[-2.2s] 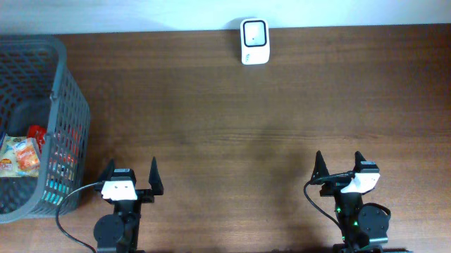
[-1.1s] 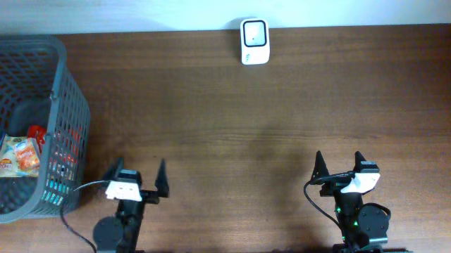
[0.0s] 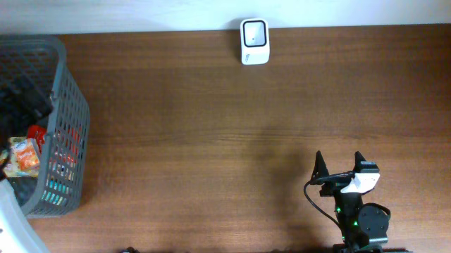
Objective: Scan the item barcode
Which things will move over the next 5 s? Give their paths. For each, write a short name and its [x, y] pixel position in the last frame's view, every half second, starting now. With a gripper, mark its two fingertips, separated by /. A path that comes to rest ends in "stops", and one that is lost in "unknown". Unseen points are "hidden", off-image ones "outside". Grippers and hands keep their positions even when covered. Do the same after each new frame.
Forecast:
orange tissue pack: [26, 153] [26, 153] [26, 153] [40, 95] [88, 67] [237, 146] [243, 155] stops
red snack bag: [34, 145] [34, 145] [34, 145] [34, 145] [34, 145] [34, 145] [34, 145] [34, 145] [81, 138] [198, 121] [211, 143]
left gripper: [25, 79]/[49, 109] outside [20, 143]/[37, 138] [31, 85]/[44, 94] [78, 59]/[89, 77] [206, 114]/[220, 126] [90, 33]/[100, 67] [18, 115]/[32, 123] [76, 129]/[87, 137] [194, 101]/[197, 119] [183, 102]/[185, 123]

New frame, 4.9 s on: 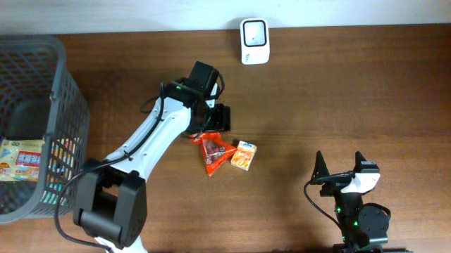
left gripper: [227, 107]/[227, 130] [6, 83]/[18, 93] [21, 91]/[35, 102] [32, 105]/[45, 116] [32, 137]/[44, 134] [32, 139]/[45, 132] [31, 137]/[44, 127] [26, 128]/[38, 123] [12, 91]/[27, 103] [16, 113]/[31, 115] [16, 163]/[31, 163]

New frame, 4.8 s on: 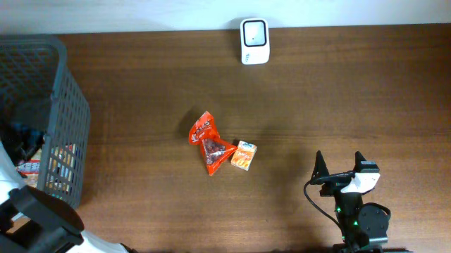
yellow wet wipes pack: [31, 168] [31, 168] [32, 174] [32, 176] [32, 175] [23, 153] [52, 105] [166, 107] [240, 122] stops
teal tissue pack: hidden [49, 204] [50, 210] hidden hidden hidden hidden hidden [51, 214] hidden hidden
grey plastic basket: [39, 128] [39, 128] [41, 135] [42, 139] stops
left gripper: [25, 156]/[42, 142] [4, 172]/[13, 194] [2, 131]/[11, 148] [22, 124]/[36, 130] [30, 159]/[45, 150] [11, 136]/[22, 140] [33, 81]/[30, 98] [147, 75]/[157, 84] [161, 87]/[183, 91] [16, 90]/[30, 100] [25, 151]/[41, 134]

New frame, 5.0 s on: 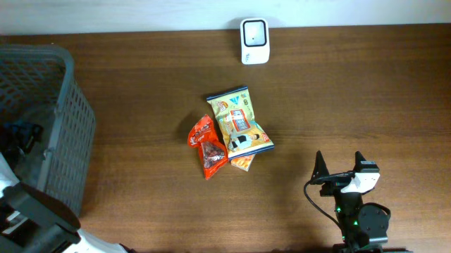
teal tissue pack: hidden hidden [51, 204] [58, 164] [151, 81] [221, 122] [216, 119] stops
left gripper: [25, 151]/[41, 134] [30, 172]/[44, 155] [30, 187]/[44, 181] [48, 160]/[58, 157] [145, 73]/[148, 90] [201, 104]/[220, 106] [124, 35]/[138, 76] [56, 62]/[82, 96] [218, 115]/[215, 144] [216, 124]/[214, 150] [218, 127]/[216, 151]
right gripper: [319, 151]/[358, 151] [319, 151]/[358, 151] [319, 151]/[358, 151] [319, 151]/[358, 151] [319, 151]/[358, 151] [319, 151]/[358, 151] [319, 151]/[358, 151] [319, 151]/[358, 151] [319, 151]/[358, 151] [319, 151]/[358, 151] [310, 154]/[348, 146]

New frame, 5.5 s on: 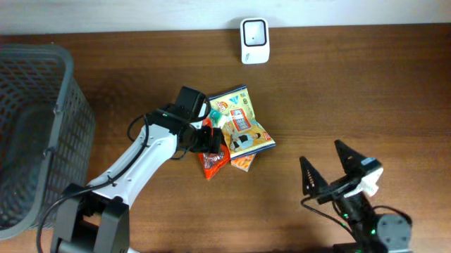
red snack bag: [208, 147] [208, 147] [208, 147] [208, 147] [208, 148] [207, 148] [204, 149] [198, 148] stops
yellow wet wipes pack: [240, 122] [240, 122] [240, 122] [238, 123] [235, 123] [245, 132] [271, 150] [279, 157] [279, 157] [296, 155] [319, 156]
teal tissue pack: [216, 119] [215, 118] [215, 118] hidden hidden hidden [199, 116] stops
left gripper: [219, 130]/[217, 153] [217, 131]/[215, 154] [217, 131]/[215, 155] [217, 132]/[215, 155] [217, 133]/[214, 156] [213, 131]/[212, 153] [207, 127]/[206, 148] [202, 111]/[203, 133] stops
right gripper: [302, 157]/[337, 141] [297, 142]/[296, 124] [300, 133]/[293, 117] [280, 133]/[278, 117] [257, 133]/[259, 119] [250, 131]/[258, 121] [261, 127]/[279, 124] [291, 112]/[298, 92] [292, 121]/[293, 108] [303, 127]/[305, 118] [307, 127]/[314, 121]

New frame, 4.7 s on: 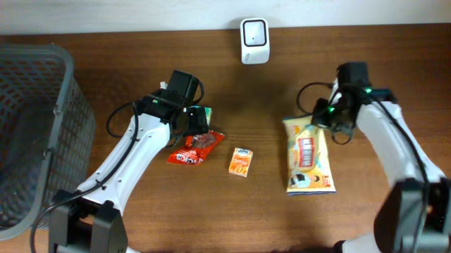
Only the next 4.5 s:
yellow wet wipes pack: [308, 155] [325, 156] [299, 143] [292, 141] [288, 141] [287, 143] [235, 112] [168, 66] [232, 106] [241, 116]
teal tissue pack: [199, 116] [199, 116] [199, 116] [199, 116] [199, 116] [199, 115] [199, 115] [202, 117] [216, 126] [218, 140]
left gripper: [202, 108]/[205, 132] [202, 108]/[205, 132] [202, 108]/[205, 132] [239, 119]/[237, 140] [263, 126]/[258, 146] [266, 130]/[261, 147] [228, 101]/[223, 116] [183, 65]/[177, 80] [276, 121]/[270, 136] [215, 115]/[233, 115]
right gripper: [313, 126]/[316, 116] [304, 128]/[313, 124] [264, 115]/[275, 112] [337, 109]/[337, 89] [381, 105]/[375, 74] stops

